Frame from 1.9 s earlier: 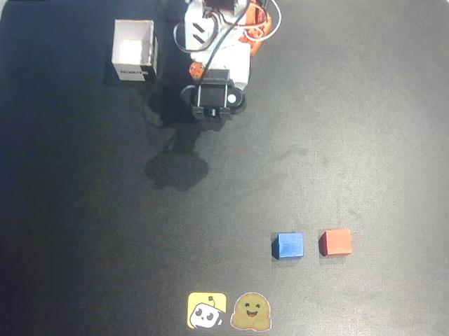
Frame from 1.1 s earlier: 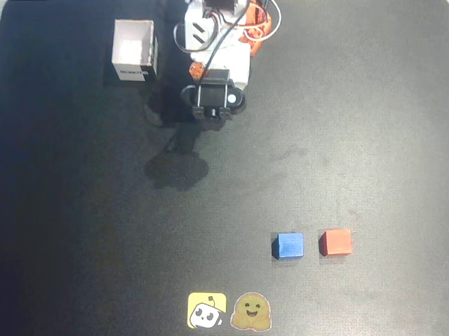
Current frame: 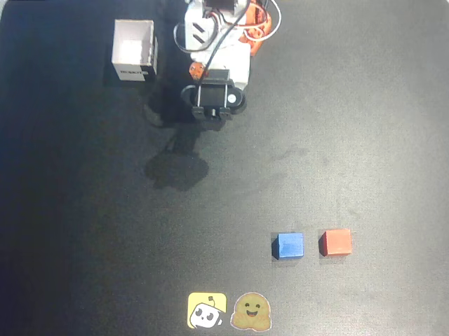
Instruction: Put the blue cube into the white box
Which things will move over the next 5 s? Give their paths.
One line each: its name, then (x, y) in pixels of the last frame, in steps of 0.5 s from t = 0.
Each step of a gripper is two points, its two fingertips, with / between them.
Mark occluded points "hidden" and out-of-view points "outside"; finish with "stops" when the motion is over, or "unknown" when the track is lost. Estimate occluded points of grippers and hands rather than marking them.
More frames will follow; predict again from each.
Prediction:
blue cube: (289, 246) (289, 246) (289, 246) (289, 246) (289, 246) (289, 246) (289, 246) (289, 246) (283, 241) (256, 217) hidden
gripper: (217, 121)/(217, 121) (216, 125)/(216, 125) (220, 151)/(220, 151) (274, 217)/(274, 217) (294, 240)/(295, 231) (305, 250)/(309, 223) (311, 258)/(315, 228) (300, 260)/(305, 231) (298, 263)/(301, 246) (281, 243)/(284, 225) (211, 196)/(215, 179)

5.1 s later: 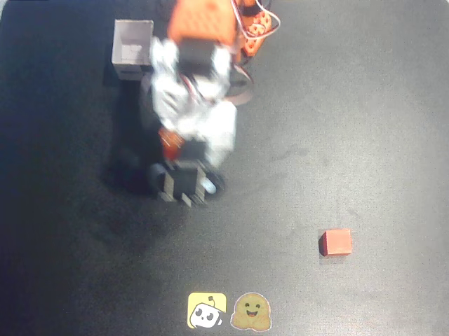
blue cube: hidden (128, 88) (133, 41) (123, 29) (123, 30) (130, 41) (137, 52) (140, 57) stops
gripper: (196, 183)/(201, 166) (126, 106)/(138, 93) (128, 60)/(141, 49) (113, 38)/(130, 31) (117, 36)/(134, 30) (125, 40)/(142, 33) (121, 42)/(126, 40) (129, 78)/(129, 78) (199, 117)/(199, 117) (216, 118)/(216, 118) (217, 120)/(217, 120)

